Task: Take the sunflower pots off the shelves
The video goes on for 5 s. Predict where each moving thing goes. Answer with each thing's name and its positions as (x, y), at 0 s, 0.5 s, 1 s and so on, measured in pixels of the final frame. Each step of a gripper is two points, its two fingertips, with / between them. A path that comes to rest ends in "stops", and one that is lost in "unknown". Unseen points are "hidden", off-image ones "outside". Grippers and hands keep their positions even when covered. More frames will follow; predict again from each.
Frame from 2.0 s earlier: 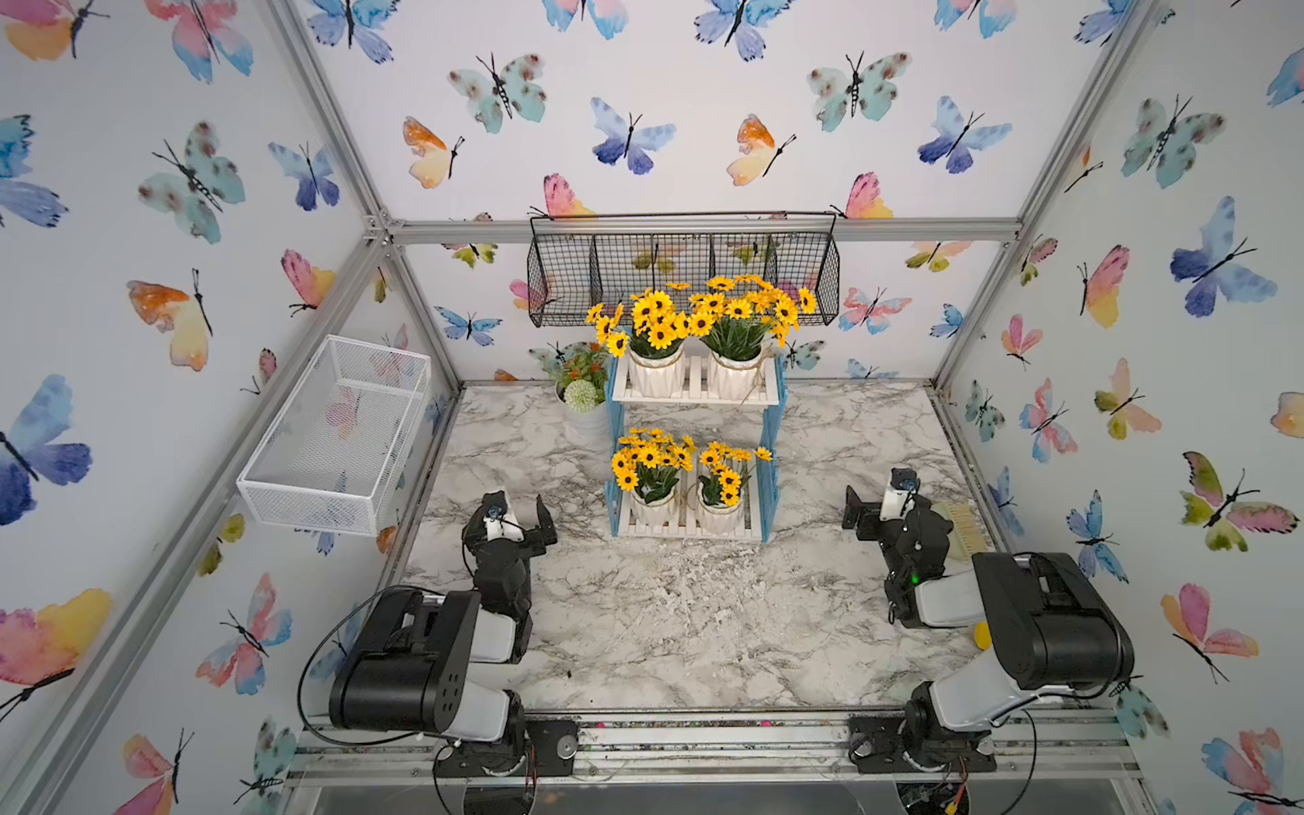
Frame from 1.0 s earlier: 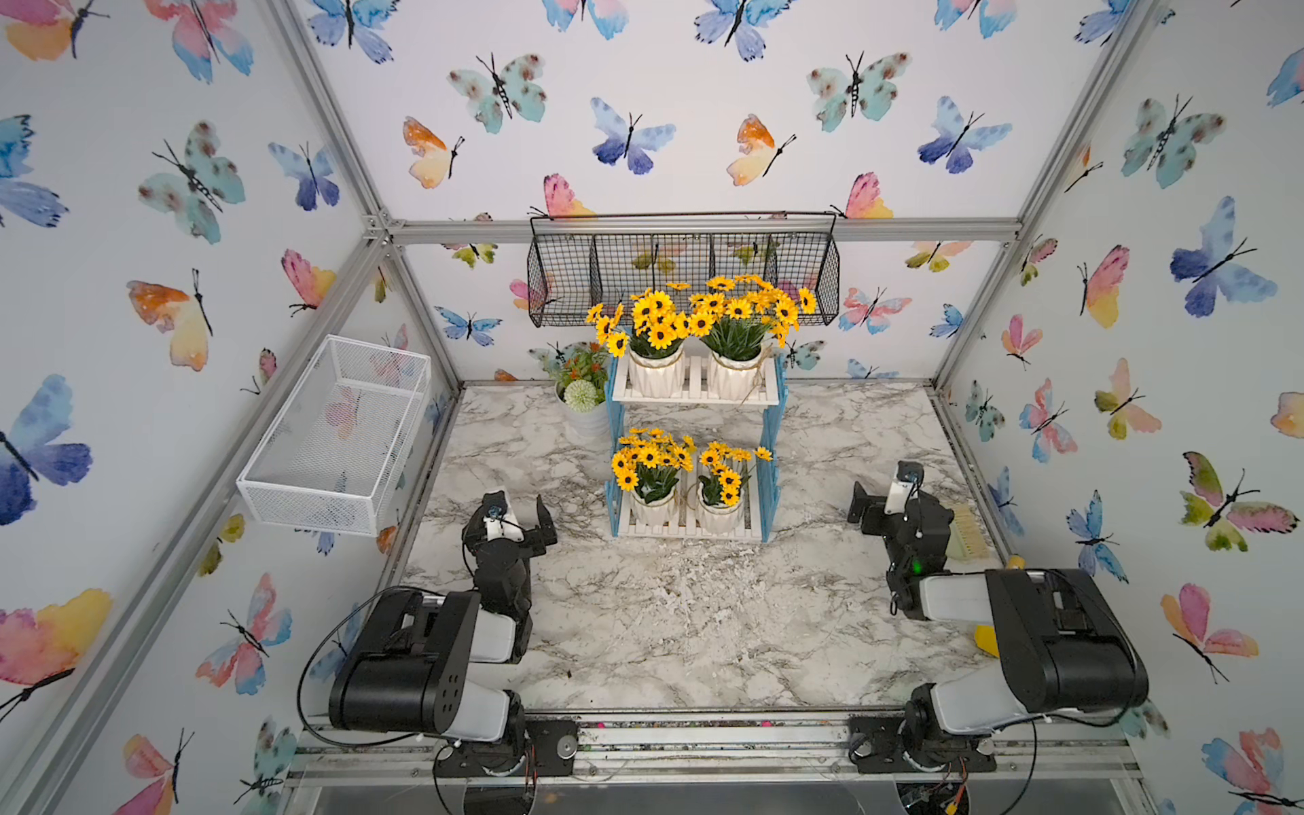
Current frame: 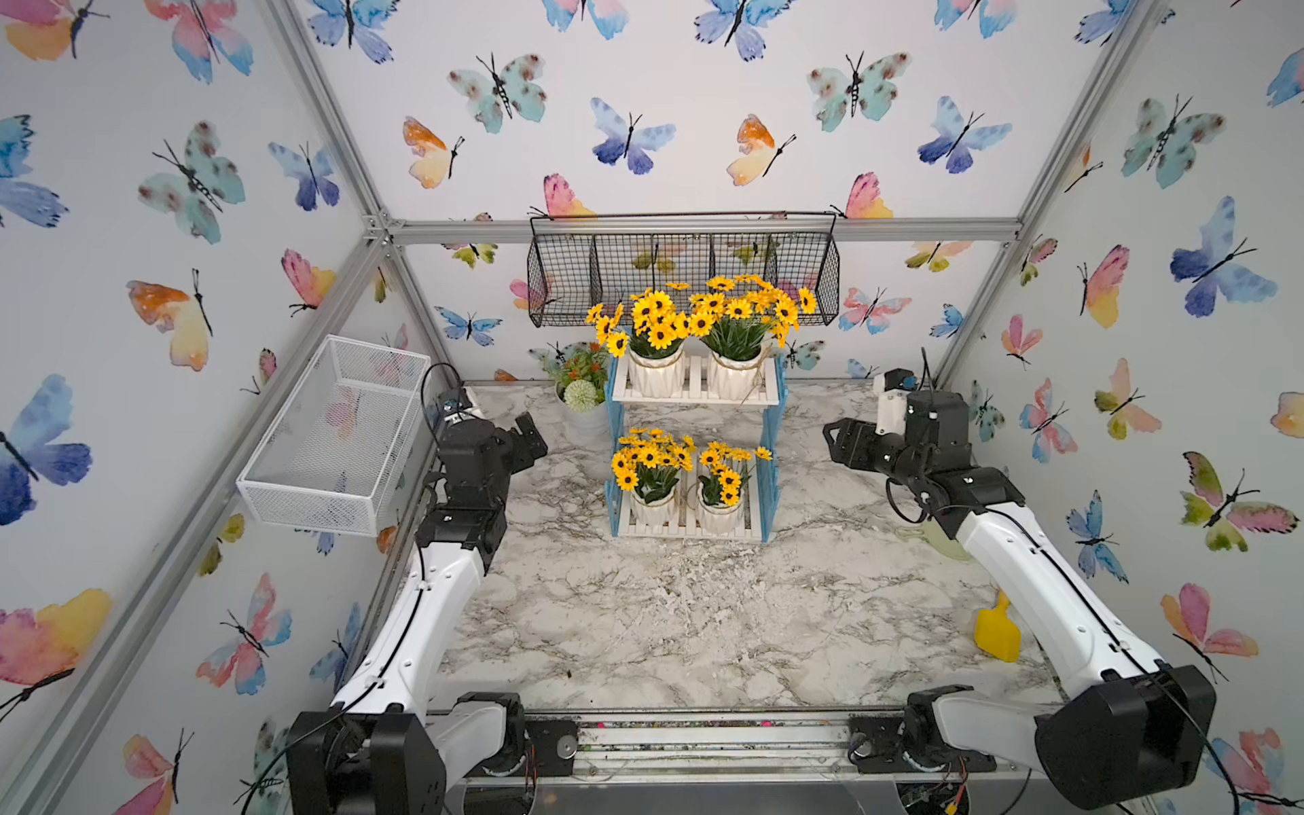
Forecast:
blue and white shelf: (695, 444) (695, 444) (695, 444) (695, 444) (695, 444) (698, 446) (702, 454) (708, 463) stops
large bushy sunflower pot: (740, 338) (740, 338) (740, 338) (740, 338) (740, 337) (741, 338) (750, 346) (759, 356) (762, 361) stops
large sunflower pot: (652, 342) (652, 342) (652, 342) (652, 342) (652, 342) (655, 346) (662, 357) (669, 367) stops
medium sunflower pot: (652, 475) (652, 475) (652, 475) (652, 475) (654, 475) (657, 479) (663, 489) (668, 498) stops
small sunflower pot: (721, 485) (721, 485) (721, 485) (721, 485) (723, 483) (727, 485) (735, 496) (740, 506) stops
robot's right gripper: (824, 426)/(857, 431) (776, 464)/(805, 461) (770, 475)/(797, 473) (766, 472)/(789, 470) (761, 471)/(780, 469) (771, 470)/(777, 470) (781, 482)/(787, 482) (787, 494)/(793, 494) (788, 500)/(793, 500) (790, 504)/(796, 504) (781, 490)/(817, 488)

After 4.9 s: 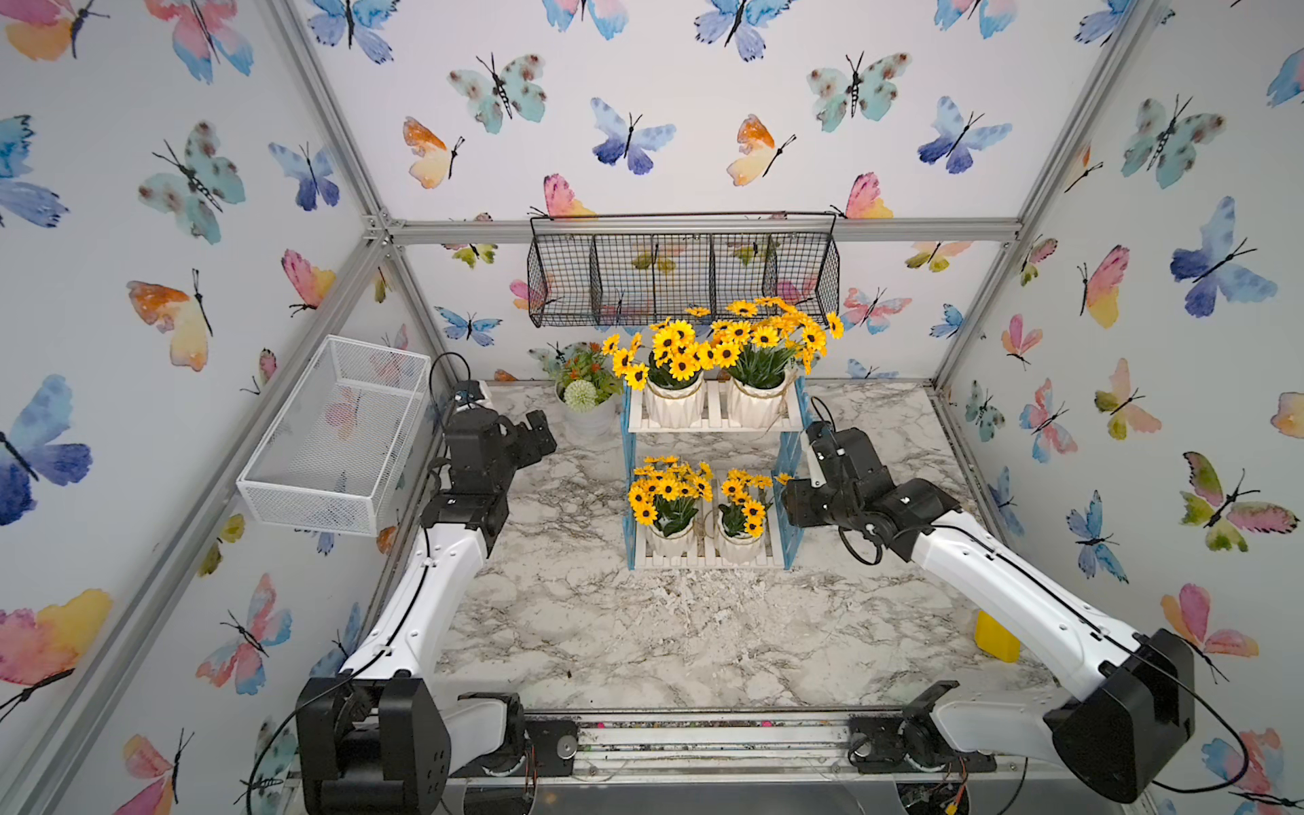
robot's left gripper: (489, 435)/(541, 415) (486, 426)/(539, 407) (487, 393)/(543, 379) (491, 376)/(548, 368) (491, 368)/(549, 362) (493, 361)/(550, 355) stops
robot's right gripper: (782, 493)/(811, 492) (789, 480)/(841, 461) (789, 448)/(839, 421) (792, 445)/(821, 402) (789, 441)/(812, 398) (786, 428)/(809, 387) (781, 416)/(801, 378) (778, 411)/(795, 375) (765, 407)/(782, 367) (752, 408)/(770, 371) (746, 406)/(767, 369)

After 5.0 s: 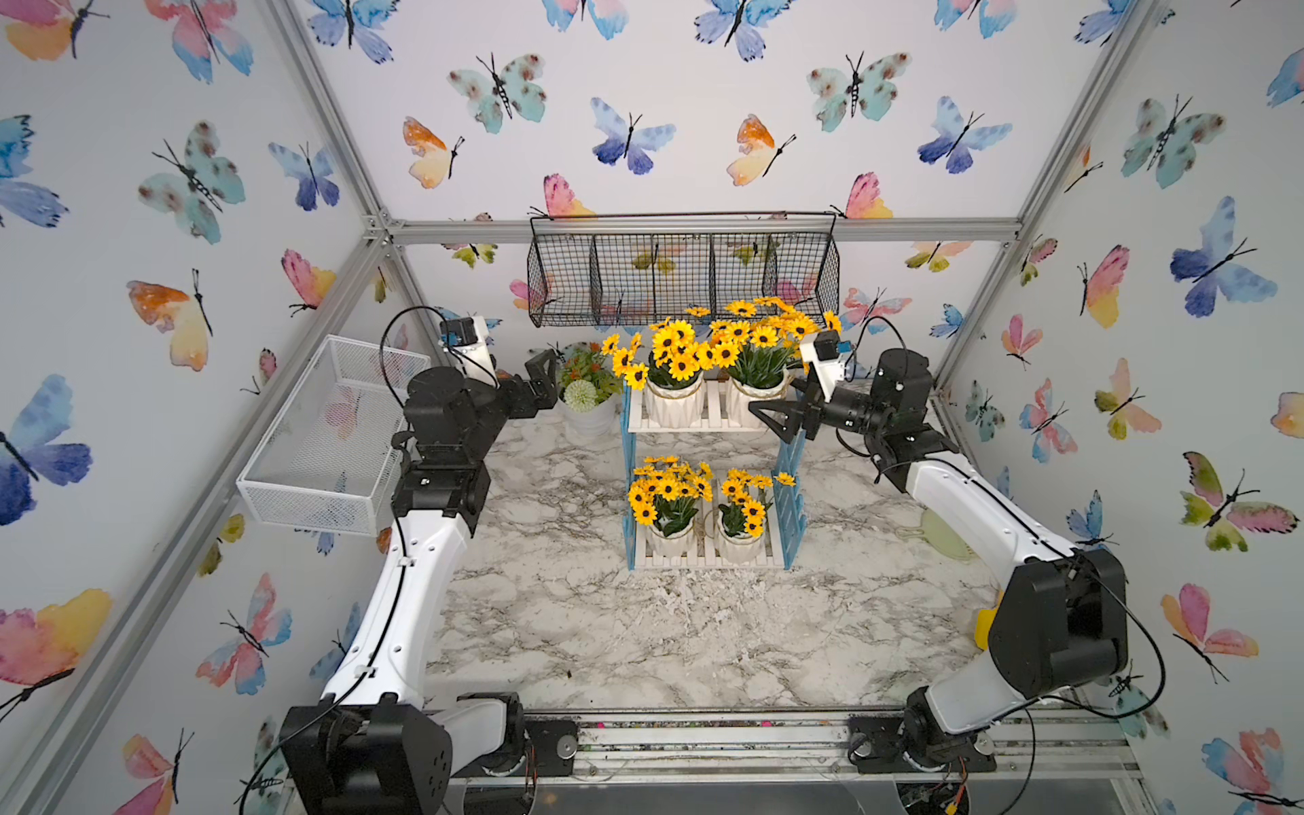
large bushy sunflower pot: (762, 365) (760, 365) (758, 365) (758, 365) (758, 365) (762, 371) (766, 380) (766, 397) (750, 444) (708, 509) (686, 565)
robot's right gripper: (747, 406)/(767, 369) (737, 403)/(760, 366) (733, 402)/(756, 367) (733, 403)/(756, 367) (733, 403)/(756, 368) (737, 411)/(760, 374) (743, 422)/(767, 384) (750, 428)/(776, 384) (730, 491)/(752, 440) (696, 564)/(712, 510) (674, 609)/(688, 555)

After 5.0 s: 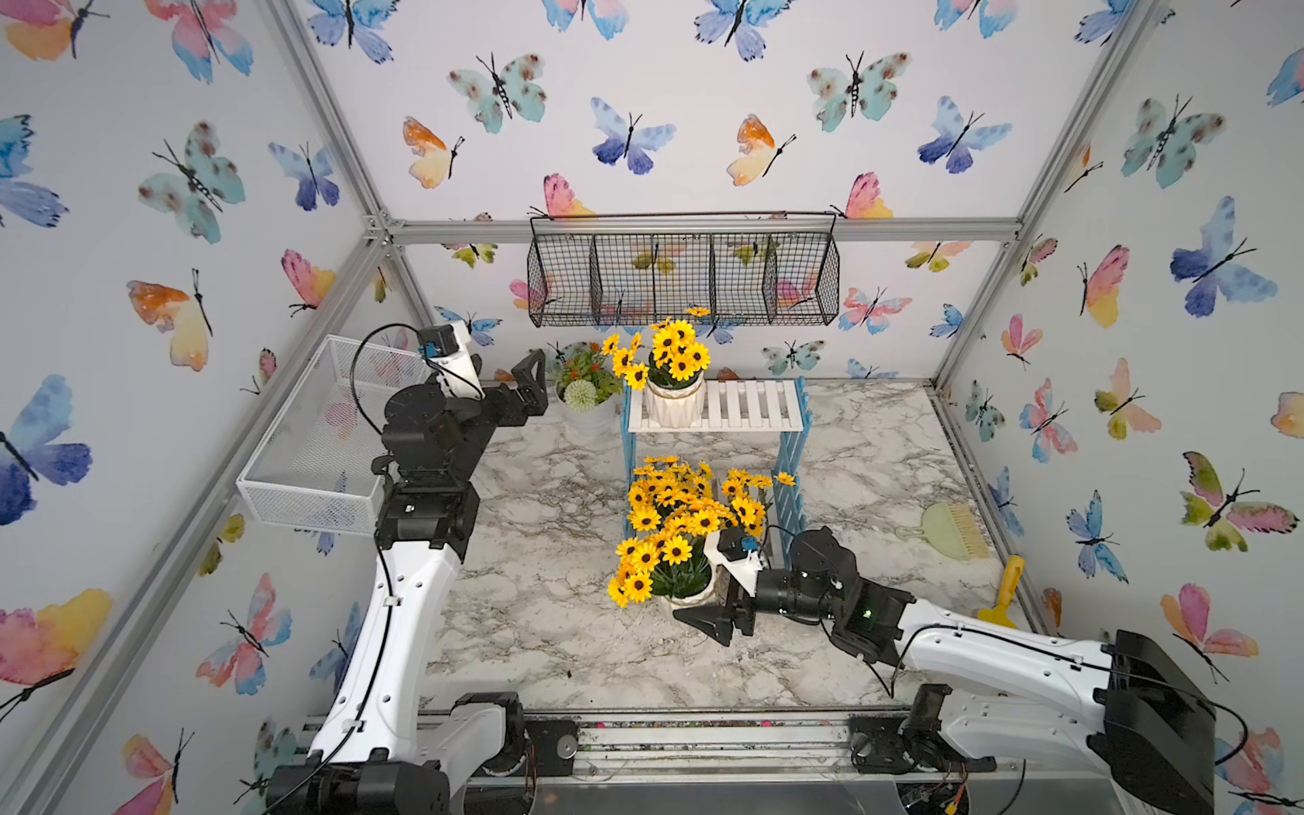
large bushy sunflower pot: (685, 568) (667, 588) (648, 591) (631, 590) (619, 587) (615, 589) (615, 589) (615, 590) (623, 599) stops
robot's right gripper: (673, 612)/(687, 557) (662, 643)/(674, 589) (644, 650)/(657, 599) (626, 639)/(641, 590) (613, 636)/(628, 589) (612, 634)/(626, 588) (611, 635)/(624, 589) (612, 636)/(624, 589) (614, 640)/(628, 590) stops

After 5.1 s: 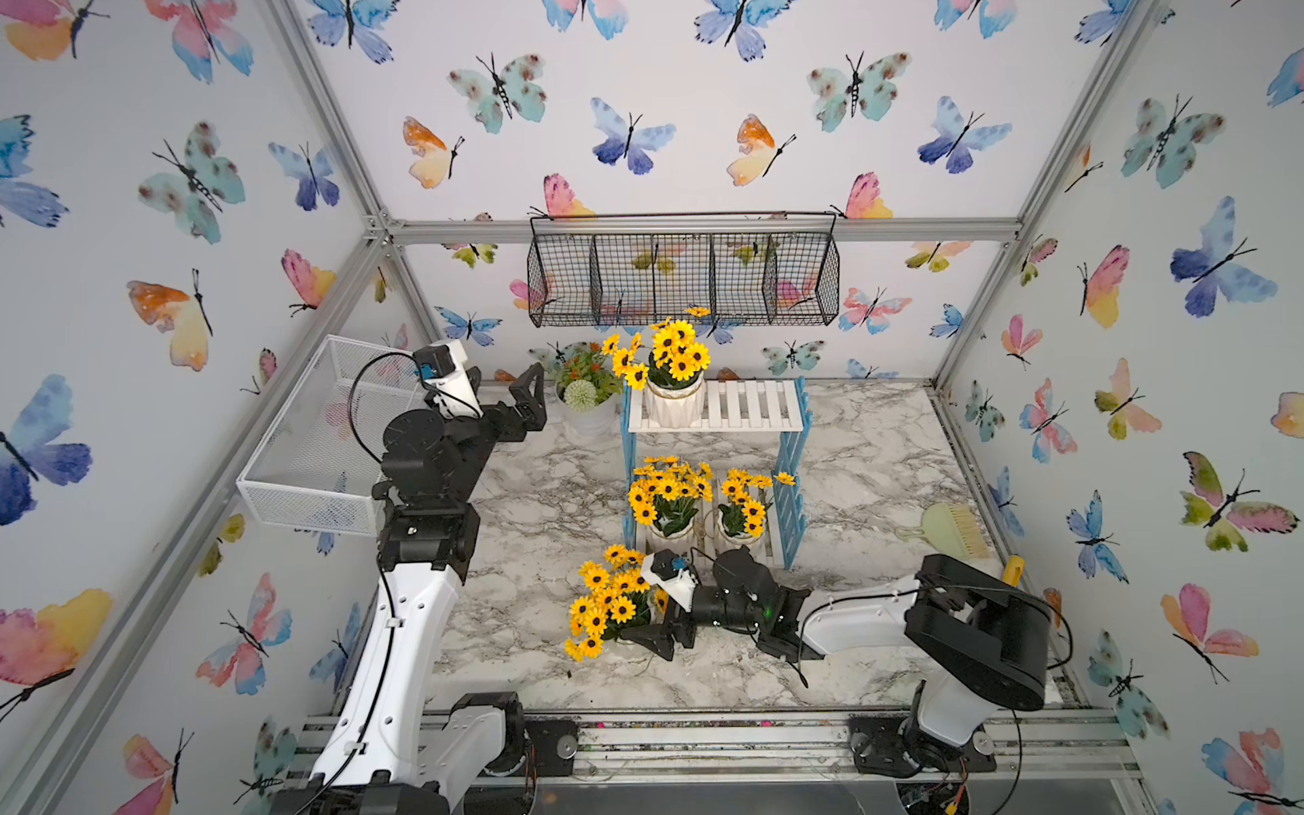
robot's left gripper: (479, 370)/(538, 367) (498, 363)/(555, 373) (545, 353)/(583, 389) (562, 352)/(589, 393) (600, 343)/(621, 384) (627, 354)/(651, 392) (631, 350)/(656, 388) (645, 352)/(667, 392) (659, 364)/(678, 403) (667, 360)/(685, 400) (669, 359)/(687, 400)
robot's right gripper: (621, 631)/(636, 578) (645, 581)/(671, 523) (719, 479)/(766, 440) (825, 393)/(876, 392) (848, 380)/(890, 387) (842, 377)/(882, 382) (839, 376)/(876, 381) (824, 385)/(855, 387) (817, 387)/(845, 388) (806, 391)/(832, 391) (805, 384)/(830, 381)

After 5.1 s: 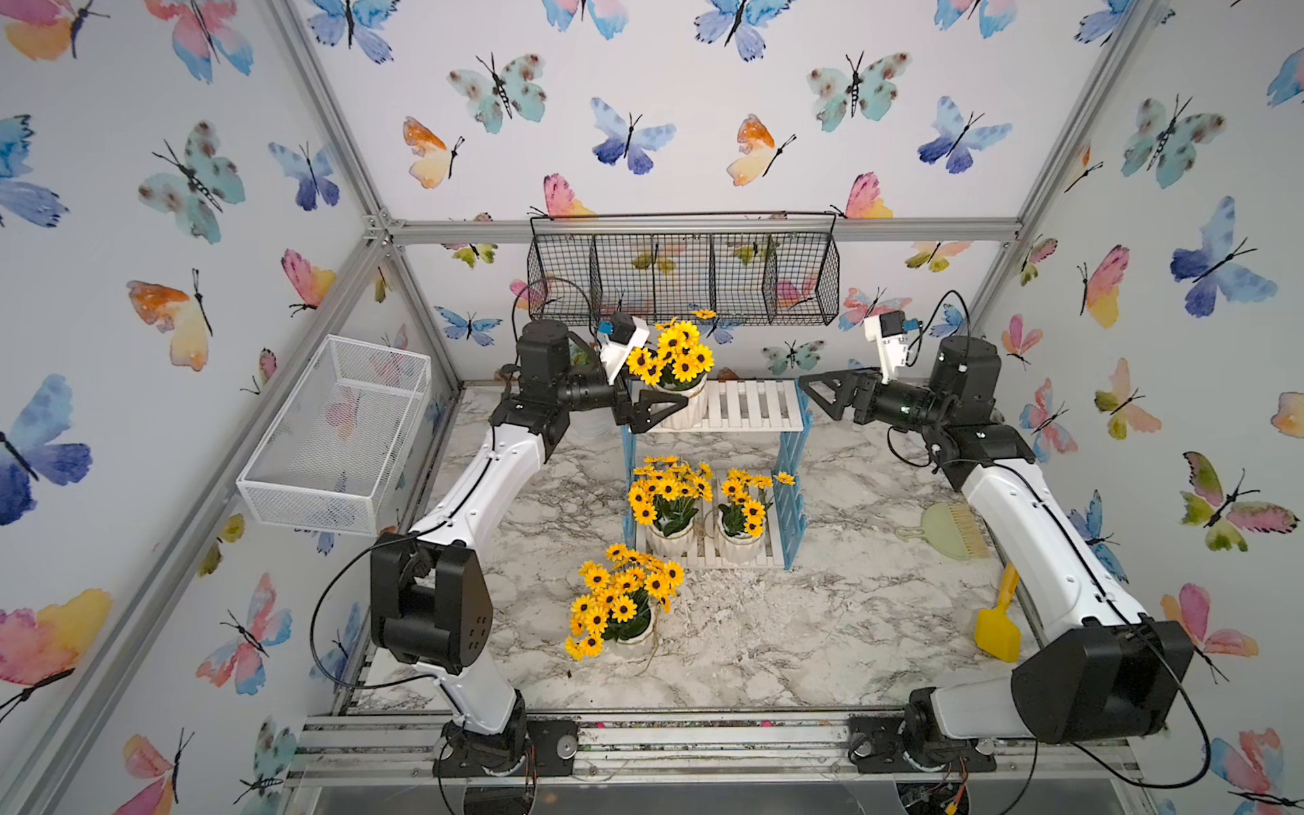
large sunflower pot: (677, 373) (677, 373) (677, 373) (677, 373) (676, 373) (674, 372) (673, 371) (674, 371) (671, 370) (657, 362) (644, 352)
robot's right gripper: (797, 382)/(820, 376) (737, 403)/(750, 394) (712, 406)/(722, 399) (707, 394)/(716, 387) (695, 400)/(704, 393) (689, 398)/(696, 391) (689, 395)/(700, 387) (698, 390)/(713, 378) (709, 390)/(731, 374) (727, 389)/(759, 370) (776, 380)/(816, 368)

